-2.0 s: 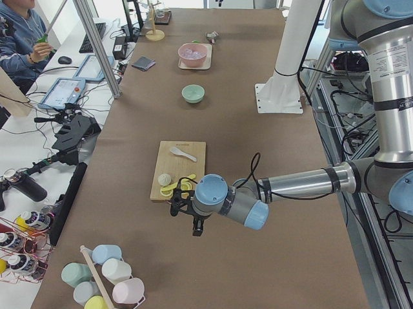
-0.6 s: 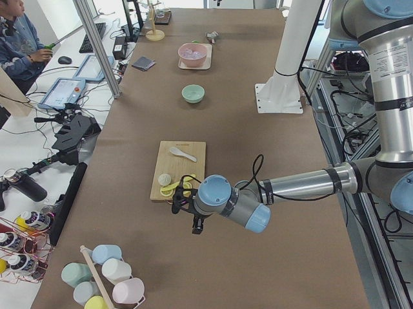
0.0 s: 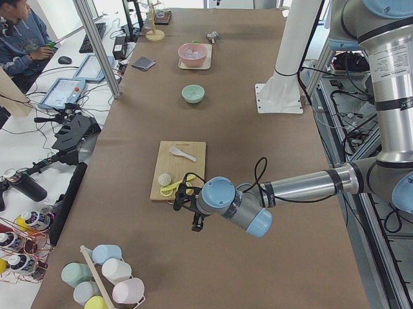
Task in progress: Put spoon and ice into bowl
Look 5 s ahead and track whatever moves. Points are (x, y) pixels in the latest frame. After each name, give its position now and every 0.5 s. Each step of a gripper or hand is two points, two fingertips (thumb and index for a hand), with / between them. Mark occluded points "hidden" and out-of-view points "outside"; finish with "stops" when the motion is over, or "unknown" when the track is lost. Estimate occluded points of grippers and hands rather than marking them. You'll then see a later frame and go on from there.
white spoon: (182, 153) (182, 153) (182, 153) (182, 153) (182, 153) (183, 141) (185, 122) (187, 104) (190, 98) (195, 95) (197, 94)
hand on the left: (49, 48)/(54, 52) (48, 47)/(54, 52) (45, 49)/(50, 56) (43, 50)/(48, 58) (49, 52)/(53, 57) (51, 53)/(55, 57) stops
robot's left gripper: (195, 223)/(200, 200) (190, 208)/(195, 186) (177, 180)/(184, 164) (177, 159)/(184, 149) (181, 159)/(188, 150) (185, 159)/(189, 153) (186, 147)/(188, 145) (190, 109)/(191, 106) (197, 91)/(198, 89) (199, 89)/(199, 87) (196, 92)/(199, 83)
robot's right gripper: (218, 6)/(215, 1) (217, 5)/(214, 0) (214, 4)/outside (207, 10)/(205, 5) (206, 14)/(203, 10) (205, 16)/(202, 12) (203, 18)/(201, 14) (198, 30)/(196, 25) (196, 41)/(194, 35) (194, 46)/(193, 40) (195, 50)/(196, 45)

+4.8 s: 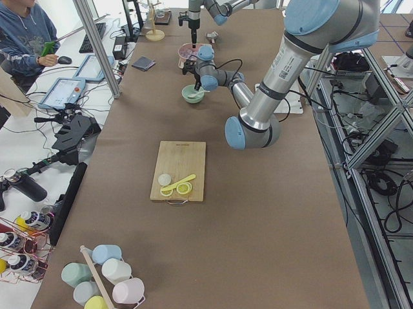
clear ice cube: (195, 54) (195, 54) (195, 54) (195, 54) (195, 54) (194, 62) (193, 70) hidden hidden hidden (190, 96)
hand on the right: outside outside outside outside outside outside outside outside outside (74, 25)/(80, 25) (96, 23)/(102, 23)
robot's left gripper: (197, 89)/(199, 86) (194, 93)/(198, 82) (193, 94)/(197, 82) (193, 95)/(197, 83) (193, 96)/(197, 84) (189, 99)/(193, 87) (179, 123)/(186, 110) (178, 139)/(187, 125) (177, 142)/(185, 128) (173, 160)/(182, 145) (184, 196)/(193, 177)
robot's right gripper: (194, 48)/(194, 43) (195, 52)/(198, 47) (196, 55)/(200, 51) (197, 57)/(200, 54) (198, 57)/(199, 55) (193, 52)/(194, 51) (192, 65)/(194, 64) (192, 85)/(194, 84) (192, 79)/(197, 76) (189, 45)/(193, 42) (194, 23)/(195, 19)

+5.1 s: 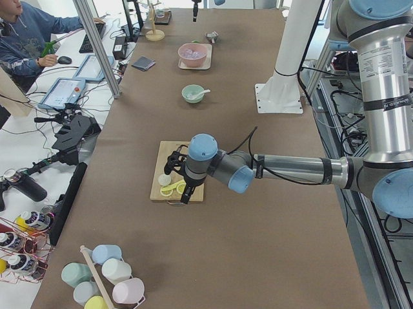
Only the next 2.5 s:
robot's left gripper: (186, 199)/(195, 180) (192, 215)/(199, 194) (196, 218)/(201, 196) stops
robot's right gripper: (195, 22)/(195, 17) (202, 12)/(200, 8) stops

